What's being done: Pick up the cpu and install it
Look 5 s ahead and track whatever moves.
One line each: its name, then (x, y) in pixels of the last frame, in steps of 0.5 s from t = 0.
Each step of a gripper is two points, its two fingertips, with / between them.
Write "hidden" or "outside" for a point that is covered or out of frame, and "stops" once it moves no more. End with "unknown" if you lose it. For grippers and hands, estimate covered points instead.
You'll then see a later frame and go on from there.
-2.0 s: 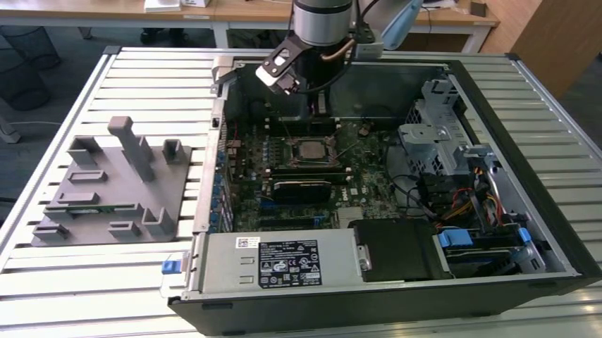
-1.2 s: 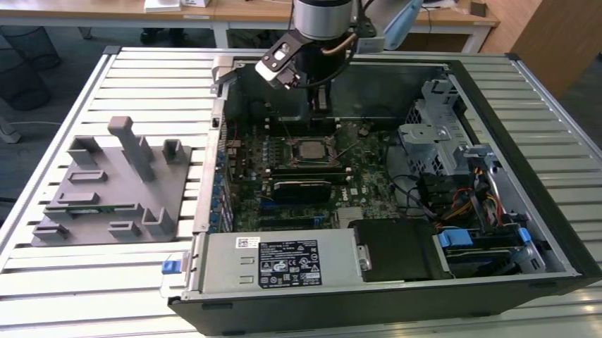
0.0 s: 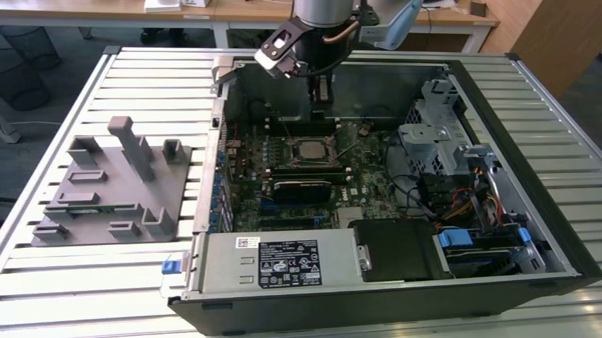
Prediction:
gripper: (315, 124)/(315, 124) (316, 121)/(316, 121) (316, 118)/(316, 118) (316, 115)/(316, 115) (317, 113)/(317, 112) (318, 113)/(318, 113) (322, 113)/(322, 113) (325, 113)/(325, 113) (329, 113)/(329, 113) (333, 113)/(333, 113) (336, 113)/(336, 113)

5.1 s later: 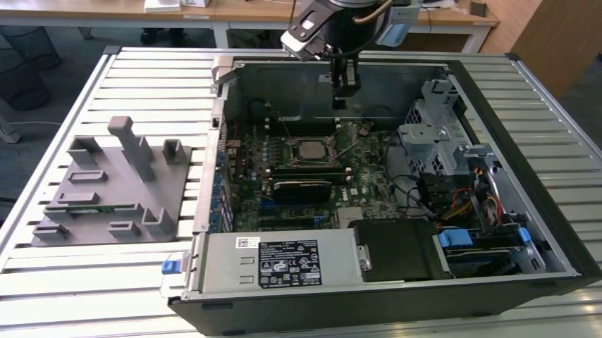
gripper: (337, 113)/(337, 113) (342, 113)/(342, 113) (346, 115)/(346, 114) (348, 119)/(348, 119) (349, 122)/(349, 122) (356, 123)/(356, 123) (357, 124)/(357, 124) (360, 126)/(360, 126) (364, 128)/(363, 128) stops

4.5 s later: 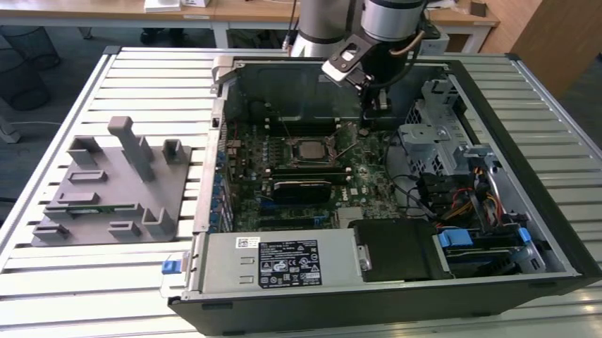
gripper: (363, 131)/(363, 131) (363, 133)/(363, 133) (363, 136)/(363, 135) (362, 138)/(362, 138) (360, 139)/(359, 138) (356, 139)/(356, 138) (353, 139)/(353, 138) (353, 139)/(353, 138) (350, 139)/(350, 139) (346, 139)/(346, 139) (342, 139)/(342, 139)

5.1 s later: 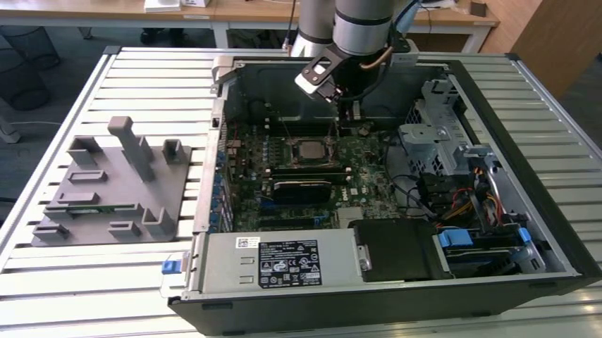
metal CPU socket lever: (336, 145) (332, 145) (329, 145) (326, 146) (324, 147) (321, 149) (318, 150) (316, 153) (315, 155) stops
gripper: (341, 139)/(341, 139) (335, 139)/(335, 139) (329, 139)/(329, 139) (325, 139)/(325, 139) (318, 141)/(318, 141) (309, 144)/(309, 143) (305, 146)/(305, 145) (301, 148)/(301, 148) (299, 151)/(299, 151) stops

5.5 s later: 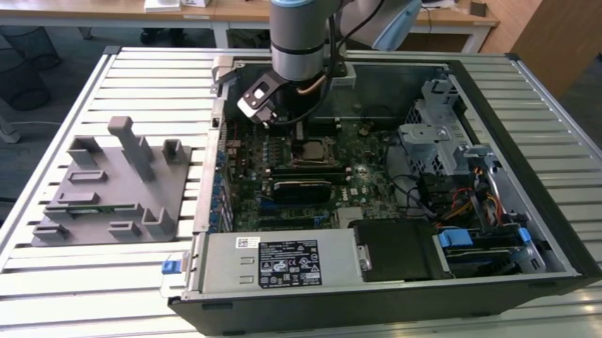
gripper: (296, 154)/(296, 154) (295, 155)/(295, 155) (295, 156)/(295, 156) (295, 155)/(295, 155) (296, 153)/(296, 153) (296, 151)/(296, 151) (298, 151)/(298, 151) (301, 151)/(301, 151) (306, 151)/(306, 151) stops

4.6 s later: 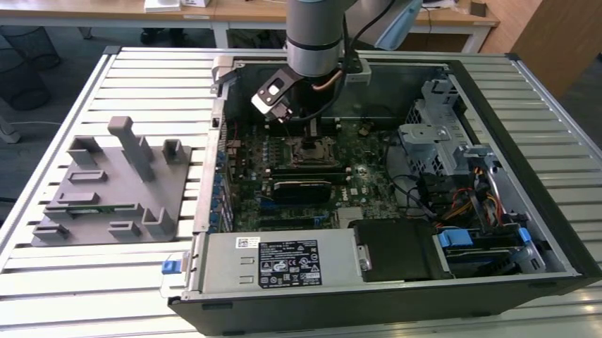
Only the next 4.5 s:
gripper: (307, 151)/(307, 151) (307, 151)/(307, 151) (307, 151)/(307, 151) (308, 150)/(308, 150) (308, 150)/(308, 149) (308, 148)/(308, 148) (308, 147)/(308, 147) (308, 145)/(308, 145) (309, 141)/(309, 141) (309, 135)/(309, 135)

